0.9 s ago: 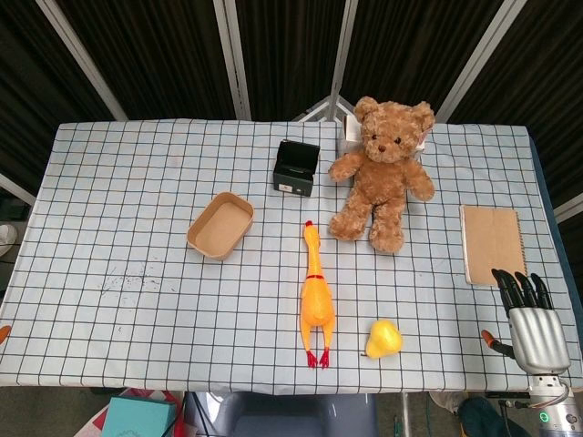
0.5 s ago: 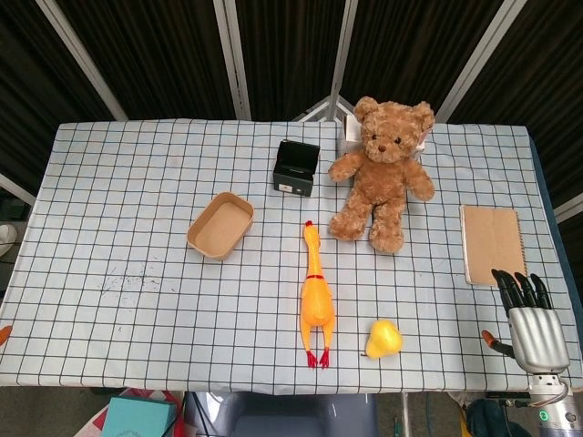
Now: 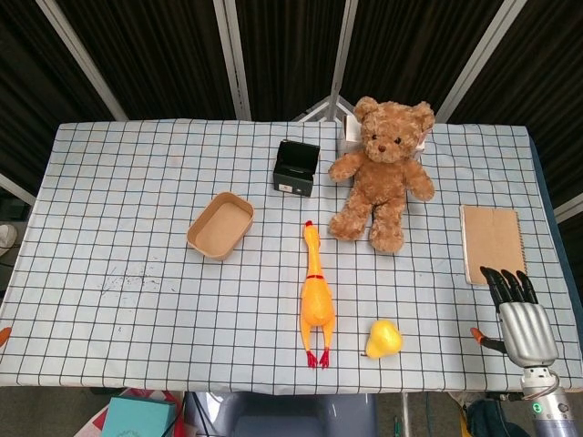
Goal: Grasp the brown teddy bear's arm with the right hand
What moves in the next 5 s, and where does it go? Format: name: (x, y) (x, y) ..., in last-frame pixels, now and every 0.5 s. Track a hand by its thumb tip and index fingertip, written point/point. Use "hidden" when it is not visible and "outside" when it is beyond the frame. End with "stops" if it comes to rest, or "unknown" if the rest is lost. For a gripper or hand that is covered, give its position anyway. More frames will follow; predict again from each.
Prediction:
right robot hand: (473, 330)/(482, 268) (449, 295)/(467, 241) (445, 225)/(467, 188) (421, 202)/(436, 179) (413, 200)/(426, 180) (414, 192)/(427, 180) (419, 193)/(429, 185) (421, 195)/(432, 186) (419, 192)/(430, 183) (420, 193)/(430, 183) (419, 197)/(430, 186)

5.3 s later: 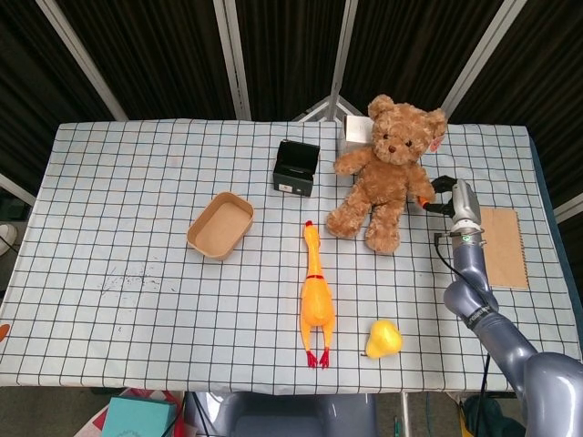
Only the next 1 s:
right robot hand: (419, 199)/(430, 188) (415, 199)/(434, 170) (435, 224)/(454, 188)

